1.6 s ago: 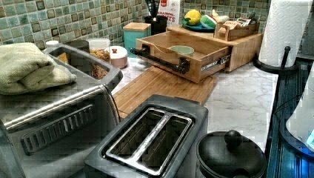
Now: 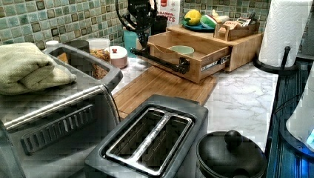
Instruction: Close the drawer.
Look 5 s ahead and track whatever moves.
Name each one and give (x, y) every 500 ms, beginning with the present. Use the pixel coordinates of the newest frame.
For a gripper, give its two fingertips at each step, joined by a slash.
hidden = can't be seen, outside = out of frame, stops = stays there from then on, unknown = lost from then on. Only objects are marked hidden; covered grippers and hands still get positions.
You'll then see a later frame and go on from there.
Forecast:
wooden drawer with black handle: (183, 55) (183, 55) (183, 55) (183, 55) (183, 55) (183, 55) (186, 54) (193, 52) (201, 49) (206, 48) (206, 48)
black robot gripper: (143, 47)/(146, 46) (145, 57)/(147, 56) (142, 62)/(145, 61) (139, 64)/(142, 64) (146, 72)/(149, 71) (149, 68)/(152, 67) (154, 64)/(157, 63) (164, 58)/(167, 57) (175, 52)/(178, 51) (183, 50)/(185, 49) (182, 50)/(184, 49)

